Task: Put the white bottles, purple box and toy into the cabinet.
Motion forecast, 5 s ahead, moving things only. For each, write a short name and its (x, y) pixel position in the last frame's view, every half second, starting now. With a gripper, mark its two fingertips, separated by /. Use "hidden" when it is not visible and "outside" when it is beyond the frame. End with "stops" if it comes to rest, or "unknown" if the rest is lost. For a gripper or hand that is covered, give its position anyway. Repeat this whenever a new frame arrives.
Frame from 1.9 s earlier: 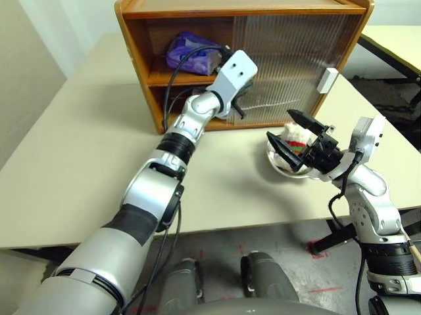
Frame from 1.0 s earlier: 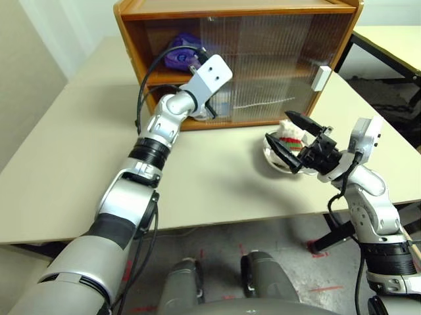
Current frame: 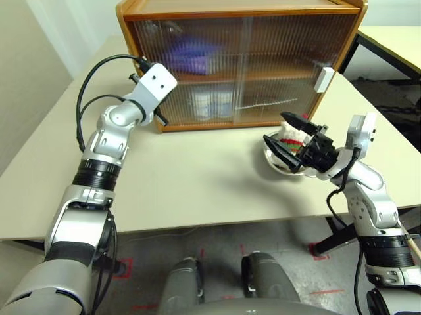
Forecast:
left ribbed glass sliding door: (197, 74) (202, 72) (207, 70) (207, 70) (207, 70) (207, 70) (200, 70) (200, 70) (203, 70) (206, 70) (207, 70)
right ribbed glass sliding door: (287, 72) (298, 70) (307, 70) (307, 70) (307, 70) (307, 70) (294, 68) (265, 68) (246, 69) (226, 69) (217, 70)
white plush snowman toy: (293, 144) (300, 148) (306, 150) stops
steel bowl with handles: (291, 154) (300, 157) (307, 159) stops
left gripper: (151, 73)/(162, 90) (165, 78)/(183, 94) (182, 96)/(202, 110) (174, 120)/(187, 145) (184, 135)/(193, 166) (187, 134)/(195, 166) (186, 135)/(194, 167) (184, 135)/(193, 166) (183, 136)/(192, 166) stops
right gripper: (263, 135)/(280, 113) (308, 114)/(330, 103) (362, 87)/(389, 90) (362, 104)/(383, 107) (367, 90)/(377, 94) (358, 81)/(366, 85) (342, 76)/(348, 78) (323, 71)/(330, 72) (335, 72)/(350, 70) (347, 73)/(370, 68) (335, 112)/(359, 105)

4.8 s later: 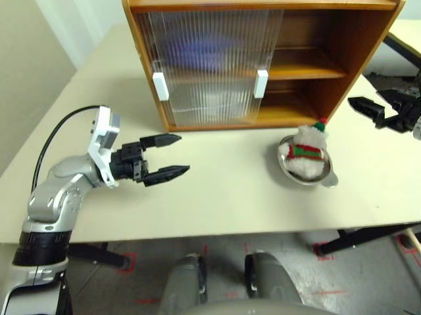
left ribbed glass sliding door: (207, 70) (207, 70) (207, 70) (207, 70) (207, 70) (210, 70) (213, 70) stops
right ribbed glass sliding door: (216, 70) (219, 70) (220, 70) (220, 70) (220, 70) (223, 70) (226, 70) stops
white plush snowman toy: (306, 150) (308, 151) (308, 151) (310, 132) (320, 60) (313, 49) (311, 45) (315, 49) stops
steel bowl with handles: (307, 159) (307, 160) (308, 161) (308, 161) (308, 161) (310, 162) (312, 163) (314, 163) stops
left gripper: (182, 138)/(191, 167) (187, 141)/(194, 171) (190, 142)/(197, 173) (192, 140)/(198, 172) (193, 137)/(201, 169) (194, 138)/(203, 170) (195, 138)/(205, 170) (197, 137)/(206, 169) (198, 138)/(206, 170) (196, 140)/(204, 173) (195, 140)/(203, 173)
right gripper: (347, 99)/(376, 91) (316, 132)/(333, 126) (302, 148)/(310, 144) (315, 127)/(320, 124) (326, 58)/(331, 54) (327, 47)/(334, 41) (334, 68)/(343, 62) (346, 129)/(357, 128) (336, 149)/(344, 150) (327, 143)/(334, 145) (332, 135)/(337, 140)

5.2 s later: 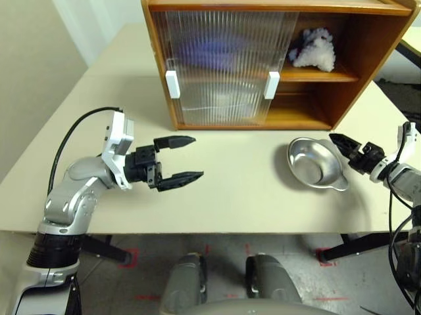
steel bowl with handles: (316, 163) (314, 162) (316, 151) (312, 131) (305, 109) (304, 105) (301, 103) (293, 104) stops
left gripper: (196, 140)/(204, 173) (195, 138)/(203, 172) (194, 137)/(202, 171) (193, 136)/(202, 170) (194, 135)/(203, 169) (192, 134)/(202, 167) (191, 133)/(201, 167) (190, 133)/(200, 166) (191, 131)/(201, 164) stops
right gripper: (329, 135)/(335, 142) (323, 139)/(326, 142) (332, 126)/(335, 130) (336, 109)/(338, 113) (332, 98)/(336, 98) (331, 100)/(335, 99) (328, 102)/(332, 100) (320, 102)/(331, 91) (315, 102)/(330, 84) (317, 110)/(332, 89) (290, 132)/(297, 129)

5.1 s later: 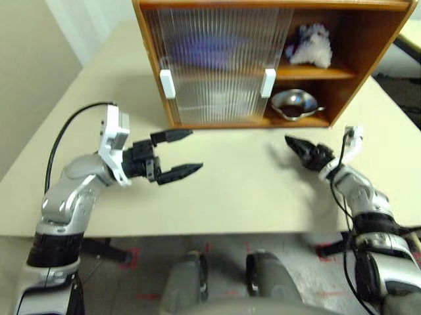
left ribbed glass sliding door: (210, 69) (212, 69) (222, 68) (222, 68) (222, 68) (222, 68) (219, 68) (217, 68) (214, 68) stops
right ribbed glass sliding door: (222, 68) (225, 68) (235, 68) (240, 68) (260, 68) (282, 69) (306, 69) (318, 69) (316, 69) stops
white plush snowman toy: (309, 47) (312, 47) (324, 49) (324, 49) (324, 49) (323, 49) (319, 49) (317, 49) (314, 49) stops
steel bowl with handles: (292, 104) (294, 105) (303, 108) (303, 108) (303, 108) (303, 107) (300, 106) (298, 105) (296, 105) stops
left gripper: (193, 131)/(203, 165) (194, 131)/(205, 163) (192, 129)/(203, 161) (192, 129)/(203, 161) (191, 129)/(202, 161) (194, 128)/(204, 160) (196, 128)/(205, 161) (182, 130)/(193, 158) (145, 130)/(164, 146) (109, 129)/(135, 135) (94, 129)/(122, 130)
right gripper: (285, 136)/(290, 137) (266, 141)/(272, 135) (257, 97)/(262, 97) (270, 77)/(276, 78) (291, 77)/(297, 77) (314, 76)/(319, 77) (337, 76)/(343, 76) (350, 84)/(358, 85) (350, 103)/(364, 104) (351, 123)/(370, 124) (354, 127)/(376, 128)

